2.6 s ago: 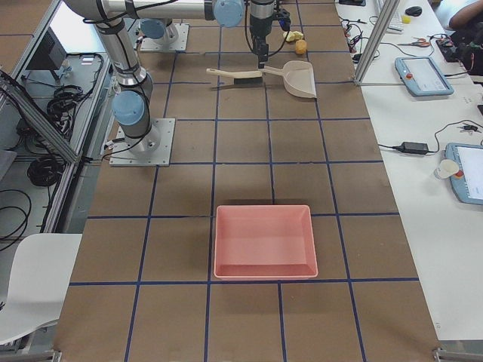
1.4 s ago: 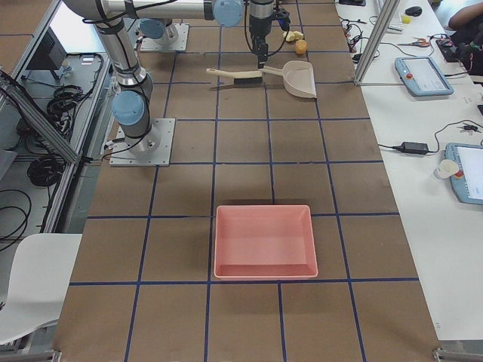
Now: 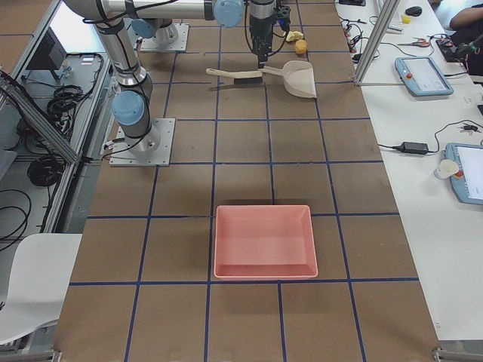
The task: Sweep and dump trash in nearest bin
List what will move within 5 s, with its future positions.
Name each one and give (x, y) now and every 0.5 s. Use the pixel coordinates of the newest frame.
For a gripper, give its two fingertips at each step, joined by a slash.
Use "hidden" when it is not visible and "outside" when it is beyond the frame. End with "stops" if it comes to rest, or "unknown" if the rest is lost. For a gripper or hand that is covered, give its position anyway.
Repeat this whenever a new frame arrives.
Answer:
beige dustpan: (296, 78) (296, 78) (296, 78) (296, 79) (298, 73) (304, 59) (309, 45) (300, 34) (291, 23) (286, 16) (287, 14)
robot's left gripper: (269, 46)/(268, 56) (266, 59)/(265, 70) (267, 64)/(266, 75) (268, 68)/(266, 77) (268, 71)/(267, 75) (274, 61)/(274, 65) (281, 31)/(281, 35) (277, 11)/(275, 14) (268, 1)/(264, 3) outside outside
robot's right gripper: (256, 54)/(261, 68) (256, 54)/(261, 67) (257, 53)/(263, 66) (258, 53)/(264, 67) (256, 54)/(260, 69) (249, 56)/(251, 72) (242, 54)/(245, 68) (236, 50)/(240, 64) (225, 59)/(228, 71) (217, 68)/(221, 80) (218, 70)/(222, 81)

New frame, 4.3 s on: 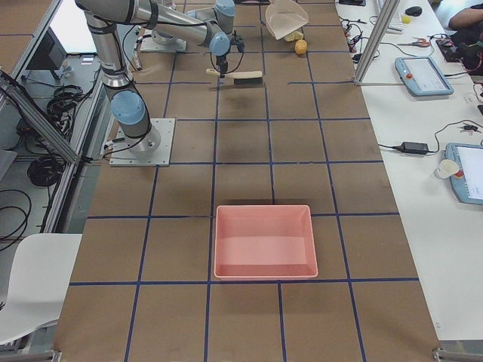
beige hand brush with black bristles: (239, 76) (239, 76) (239, 76) (239, 74) (246, 70) (261, 63) (276, 56) (282, 55) (286, 53) (289, 53) (290, 49)
robot's left gripper: outside outside outside outside outside/(281, 0) (285, 4)/(280, 4) stops
robot's right gripper: (219, 66)/(222, 78) (218, 69)/(221, 81) (218, 71)/(221, 81) (220, 75)/(221, 79) (224, 71)/(225, 74) (239, 60)/(239, 64) (257, 52)/(256, 56) (267, 46)/(265, 49) (272, 42)/(269, 45) (275, 42)/(272, 44) (276, 41)/(274, 44)

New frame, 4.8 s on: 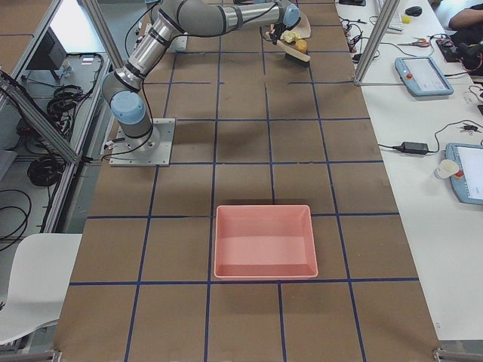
beige hand brush with black bristles: (291, 52) (287, 45) (282, 38) (278, 30) (274, 20) (281, 19) (292, 25) (293, 28) (294, 32) (290, 31) (281, 25)
orange bread roll: (301, 47) (302, 43) (304, 39) (305, 35) (305, 35) (305, 35) (305, 35) hidden hidden hidden hidden
yellow sponge piece: (288, 37) hidden hidden hidden (282, 26) (282, 26) (282, 26) hidden hidden hidden hidden
robot's right gripper: (277, 42)/(274, 45) (270, 37)/(269, 40) (265, 33)/(265, 36) (259, 31)/(260, 35) (253, 24)/(255, 27) (260, 15)/(261, 19) (276, 29)/(277, 33) (283, 36)/(283, 40) (281, 37)/(281, 40) (271, 33)/(272, 37) (264, 28)/(266, 31)

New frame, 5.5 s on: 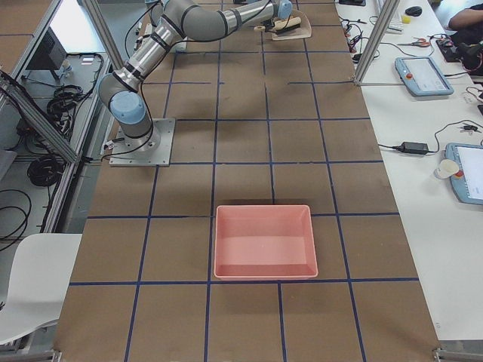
beige hand brush with black bristles: (281, 26) (282, 35) (282, 43) (275, 51) (261, 60) (246, 68) (239, 74) (239, 76) stops
robot's left gripper: (285, 6)/(280, 6) (285, 5)/(280, 6) (286, 7)/(281, 7) outside outside outside outside outside outside outside outside
robot's right gripper: (265, 30)/(267, 33) (268, 34)/(270, 37) (265, 44)/(266, 47) (239, 52)/(239, 56) (222, 64)/(222, 67) (221, 69)/(221, 72) (221, 70)/(221, 74) (222, 67)/(222, 75) (228, 56)/(229, 67) (246, 40)/(247, 53) (251, 38)/(255, 54)

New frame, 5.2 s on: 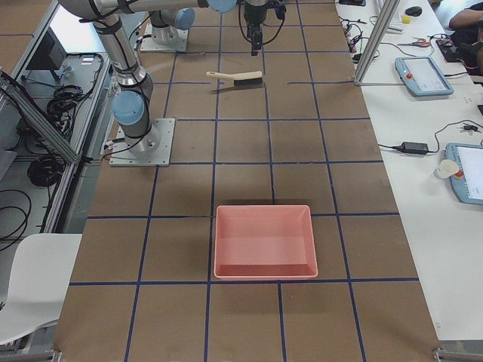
beige dustpan: hidden hidden hidden hidden hidden hidden hidden hidden (296, 4) (308, 18) (312, 35)
robot's left gripper: outside outside outside outside outside outside outside outside outside (281, 8)/(278, 11) (288, 24)/(286, 27)

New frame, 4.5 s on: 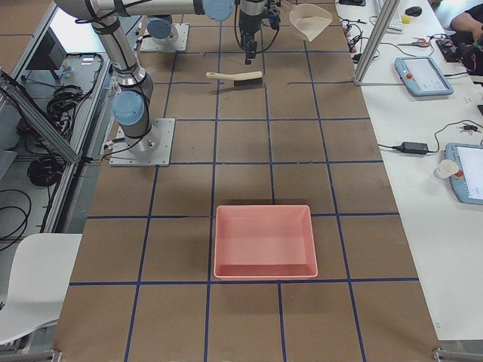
beige dustpan: (309, 20) (312, 37) (316, 54) (311, 63) (305, 70) (301, 76) stops
robot's left gripper: (282, 10)/(279, 13) (288, 26)/(286, 29) (285, 54)/(284, 57) (276, 63)/(275, 67) (273, 69)/(273, 73) (271, 71)/(271, 75) (278, 50)/(277, 60) (266, 13)/(266, 23) outside outside outside

